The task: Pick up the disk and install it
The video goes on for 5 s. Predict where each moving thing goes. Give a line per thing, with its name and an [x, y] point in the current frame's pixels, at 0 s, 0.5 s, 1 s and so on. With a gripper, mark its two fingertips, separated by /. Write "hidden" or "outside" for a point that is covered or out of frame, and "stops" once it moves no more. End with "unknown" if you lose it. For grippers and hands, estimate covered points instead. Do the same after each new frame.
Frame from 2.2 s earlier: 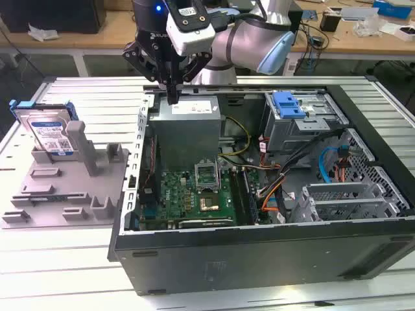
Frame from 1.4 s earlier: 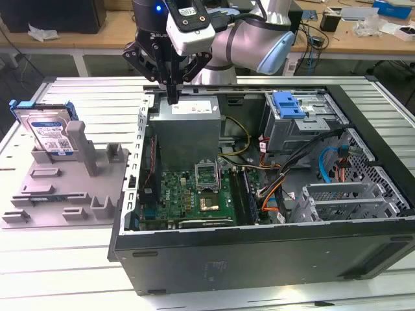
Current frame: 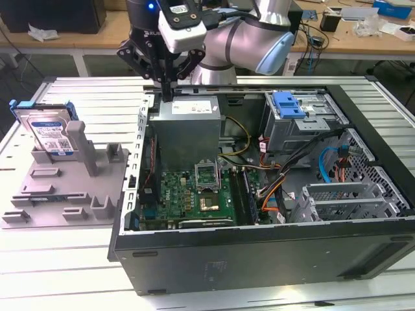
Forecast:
gripper: [167, 99]/[166, 99] [155, 98]/[154, 98] [145, 96]/[145, 96] [137, 94]/[136, 94] [124, 92]/[123, 92] [110, 91]/[110, 91] [98, 90]/[98, 90] [86, 88]/[86, 88] [79, 87]/[78, 87] [67, 85]/[66, 85] [57, 83]/[57, 83]

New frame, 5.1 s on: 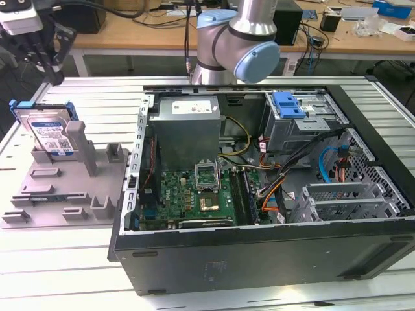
gripper: [55, 83]/[55, 83] [44, 81]/[44, 81] [34, 79]/[34, 79] [32, 79]/[32, 79] [32, 79]/[32, 79] [32, 79]/[32, 79] [32, 79]/[32, 79] [29, 79]/[28, 79] [27, 79]/[27, 79] [27, 80]/[26, 80] [28, 80]/[24, 81]

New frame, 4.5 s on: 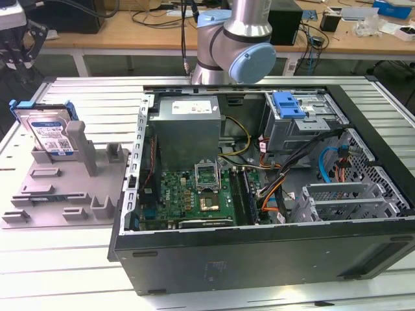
gripper: [27, 80]/[26, 80] [28, 80]/[24, 81] [35, 79]/[15, 83] [34, 79]/[15, 84] [36, 79]/[12, 85] [35, 79]/[12, 86] [34, 79]/[13, 87] [33, 79]/[13, 87] [33, 79]/[14, 88] stops

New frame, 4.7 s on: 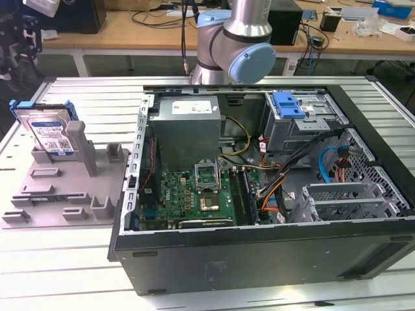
gripper: [31, 79]/[15, 90] [31, 80]/[16, 91] [30, 80]/[18, 92] [29, 81]/[19, 92] [28, 81]/[20, 93] [29, 82]/[21, 93] [30, 82]/[21, 94] [30, 82]/[21, 94] [27, 83]/[19, 94] [25, 84]/[17, 96] [26, 87]/[18, 98]

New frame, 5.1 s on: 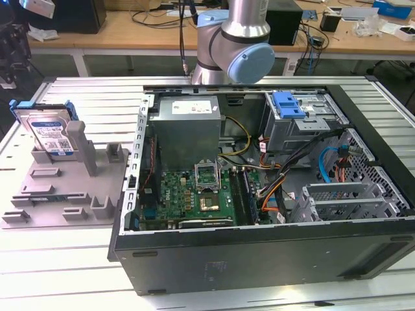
gripper: [26, 87]/[18, 99] [27, 89]/[19, 101] [28, 91]/[20, 103] [29, 94]/[21, 105] [31, 97]/[23, 109] [32, 99]/[24, 111] [32, 100]/[24, 112] [32, 102]/[25, 114] stops

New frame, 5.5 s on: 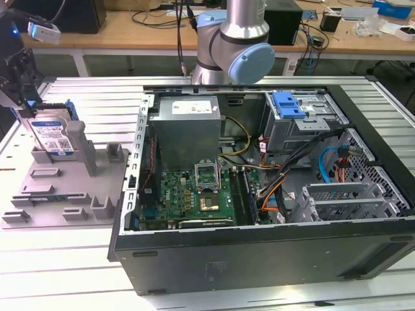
gripper: [34, 105]/[27, 117] [34, 106]/[27, 118] [34, 107]/[27, 120] [34, 108]/[27, 121] [35, 109]/[28, 122] [36, 110]/[28, 123] [36, 111]/[29, 123] stops

